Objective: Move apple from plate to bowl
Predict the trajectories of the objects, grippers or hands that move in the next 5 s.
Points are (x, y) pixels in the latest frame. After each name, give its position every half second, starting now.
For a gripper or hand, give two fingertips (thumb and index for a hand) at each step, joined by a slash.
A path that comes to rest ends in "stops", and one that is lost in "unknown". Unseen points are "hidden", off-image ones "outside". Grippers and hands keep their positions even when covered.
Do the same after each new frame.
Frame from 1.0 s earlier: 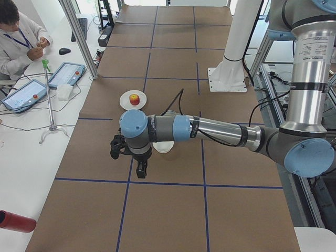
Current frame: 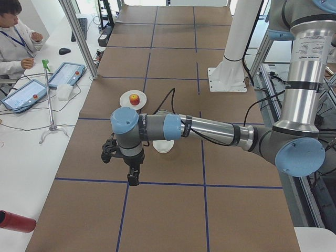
red-yellow apple: (134, 99) (134, 99) (134, 99) (134, 99) (134, 99) (134, 99) (132, 98) (130, 96) (130, 97) (146, 121) (156, 137)
black robot gripper: (133, 185)/(134, 182) (130, 182)/(132, 179) (131, 153)/(132, 149) (131, 120)/(132, 117) (131, 102)/(132, 98) (132, 100)/(133, 97) (131, 100)/(131, 96) (130, 100)/(130, 96) (130, 102)/(131, 97) (148, 127)/(148, 121) (158, 143)/(158, 138)
human hand on the left: (32, 60)/(34, 62) (32, 61)/(34, 64) (30, 58)/(32, 61) (28, 55)/(31, 57) (28, 52)/(30, 55) (29, 51)/(32, 54) outside outside outside outside outside
human hand on the right: (36, 36)/(39, 40) (48, 34)/(52, 37) (48, 35)/(52, 37) (47, 35)/(51, 37) (41, 41)/(45, 43) (32, 51)/(33, 55) (35, 48)/(37, 52) (38, 46)/(40, 49) (41, 42)/(44, 45) (41, 34)/(44, 37) (35, 25)/(35, 28)

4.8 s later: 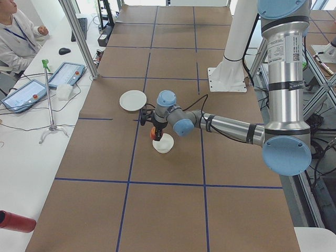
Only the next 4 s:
red-yellow apple: (155, 134) (157, 141) (160, 140) (161, 141) (160, 142) (160, 143) hidden hidden hidden
black robot gripper: (157, 140)/(158, 134) (158, 147)/(159, 142) (162, 147)/(163, 141) (155, 144)/(156, 139) (146, 142)/(147, 138) (138, 141)/(139, 138) (137, 155)/(139, 151) (137, 168)/(138, 165) (136, 181)/(138, 177)
human hand on the left: outside (21, 38)/(17, 34) (11, 26)/(6, 24) (24, 30)/(21, 29) (41, 37)/(42, 38) (57, 43)/(61, 45) (53, 40)/(56, 40) (48, 36)/(50, 34) (44, 33)/(46, 29)
human hand on the right: (41, 29)/(45, 33) (28, 20)/(22, 21) (21, 12)/(16, 14) (27, 19)/(23, 21) (36, 28)/(33, 31) (45, 36)/(42, 39) (47, 31)/(47, 35) (48, 27)/(52, 30) (50, 22)/(56, 26)

